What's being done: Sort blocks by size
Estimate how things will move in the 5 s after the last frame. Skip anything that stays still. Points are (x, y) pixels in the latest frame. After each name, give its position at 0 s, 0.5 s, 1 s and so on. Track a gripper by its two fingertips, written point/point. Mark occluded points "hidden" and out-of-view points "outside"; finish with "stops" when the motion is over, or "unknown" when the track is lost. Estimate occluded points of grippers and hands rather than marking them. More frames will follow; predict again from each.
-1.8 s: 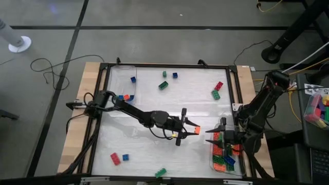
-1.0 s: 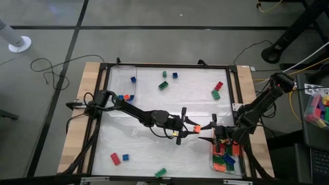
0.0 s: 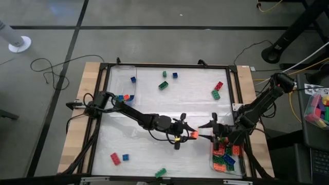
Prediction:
long orange brick: (194, 135) (196, 133) (195, 134) (195, 133) (195, 132) (194, 131) (198, 134) (207, 138) (217, 136) stops
robot's left gripper: (197, 132)/(196, 138) (199, 131)/(198, 136) (199, 130)/(198, 136) (199, 130)/(198, 136) (199, 130)/(198, 135) (199, 129)/(198, 137) (199, 127)/(198, 135) (191, 126)/(189, 134) (179, 128)/(178, 135) (155, 133)/(155, 140) (130, 149)/(132, 156)
robot's right gripper: (198, 135)/(198, 128) (198, 136)/(197, 129) (193, 138)/(193, 131) (192, 136)/(191, 129) (191, 135)/(191, 128) (191, 134)/(191, 128) (194, 136)/(193, 130) (212, 150)/(210, 145) (223, 148)/(223, 143) (222, 149)/(224, 142) (214, 150)/(214, 142)

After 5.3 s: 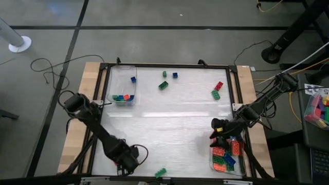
robot's left gripper: (124, 157)/(125, 165) (127, 154)/(127, 161) (127, 152)/(128, 157) (140, 124)/(140, 128) (130, 85)/(132, 89) (117, 77)/(122, 81) (123, 79)/(130, 83) (128, 79)/(135, 83) (131, 82)/(137, 87) (133, 85)/(139, 89) (135, 87)/(140, 92)
robot's right gripper: (210, 146)/(210, 139) (206, 146)/(206, 138) (199, 142)/(198, 132) (190, 149)/(188, 138) (180, 152)/(177, 142) (176, 154)/(173, 144) (171, 160)/(167, 150) (169, 171)/(163, 162) (167, 177)/(161, 168) (164, 174)/(158, 166) (162, 171)/(160, 168)

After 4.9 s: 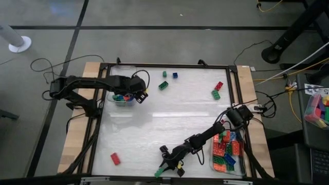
long green brick: (160, 172) (165, 164) (200, 148) (219, 138) (222, 137) (222, 138) hidden hidden hidden hidden hidden
robot's left gripper: (135, 87)/(140, 92) (136, 91)/(140, 98) (137, 94)/(141, 100) (138, 102)/(141, 109) (138, 109)/(140, 116) (139, 108)/(142, 115) (140, 108)/(144, 115) (137, 130)/(139, 137) (117, 155)/(125, 156) (113, 166)/(121, 167) (110, 159)/(118, 159)
robot's right gripper: (162, 171)/(160, 168) (167, 165)/(165, 161) (199, 147)/(199, 143) (230, 146)/(231, 142) (233, 144)/(235, 138) (230, 139)/(232, 131) (231, 137)/(231, 129) (229, 136)/(230, 128) (223, 138)/(223, 130) (221, 140)/(222, 132) (221, 140)/(222, 132)

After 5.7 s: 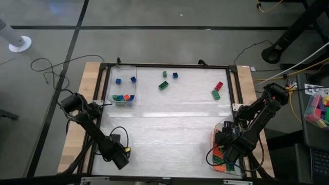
long red brick: hidden hidden hidden (153, 139) (168, 139) (171, 137) (172, 135) (173, 135) (176, 137) (194, 133) hidden
robot's left gripper: (111, 152)/(119, 153) (115, 150)/(119, 151) (125, 144)/(127, 145) (153, 141)/(154, 144) (169, 140)/(169, 143) (171, 135)/(171, 138) (173, 134)/(173, 137) (173, 135)/(173, 138) (174, 135)/(174, 139) (175, 126)/(175, 134) (175, 119)/(175, 127)
robot's right gripper: (221, 141)/(221, 133) (220, 141)/(221, 133) (212, 142)/(211, 133) (202, 144)/(202, 136) (184, 142)/(183, 133) (176, 139)/(174, 129) (174, 137)/(172, 128) (174, 136)/(172, 127) (175, 139)/(174, 135) (192, 135)/(192, 131) (222, 139)/(223, 135)

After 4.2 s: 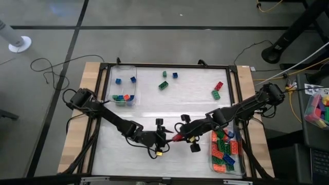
long red brick: (178, 138) (194, 133) hidden hidden hidden (226, 152) stops
long dark green brick: (163, 85) (163, 85) (163, 85) (163, 85) hidden hidden (170, 93) (181, 110) (189, 123) (192, 127) (191, 127)
robot's left gripper: (174, 133)/(174, 139) (174, 122)/(175, 130) (175, 119)/(175, 127) (174, 105)/(177, 112) (165, 80)/(169, 85) (162, 83)/(166, 88) (166, 89)/(167, 91) (188, 118)/(188, 120) (193, 127)/(193, 130) stops
robot's right gripper: (177, 140)/(176, 136) (208, 134)/(208, 130) (225, 143)/(226, 138) (222, 142)/(225, 135) (212, 122)/(214, 115) (210, 104)/(211, 98) (206, 101)/(207, 95) (209, 100)/(210, 94) (200, 118)/(200, 111) (197, 131)/(197, 123) (192, 131)/(193, 124)

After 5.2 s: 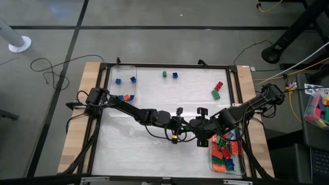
long dark green brick: (191, 127) hidden hidden (223, 142) stops
robot's left gripper: (193, 129)/(193, 132) (192, 124)/(191, 131) (190, 124)/(190, 132) (190, 124)/(190, 131) (189, 117)/(188, 124) (183, 110)/(184, 116) (182, 112)/(183, 119) stops
robot's right gripper: (192, 131)/(193, 125) (210, 133)/(210, 129) (225, 142)/(226, 137) (218, 132)/(219, 124) (215, 94)/(217, 88) (221, 81)/(227, 80) (215, 86)/(221, 86) (217, 85)/(222, 86) (217, 84)/(222, 86) (216, 86)/(221, 88) (216, 85)/(219, 86)

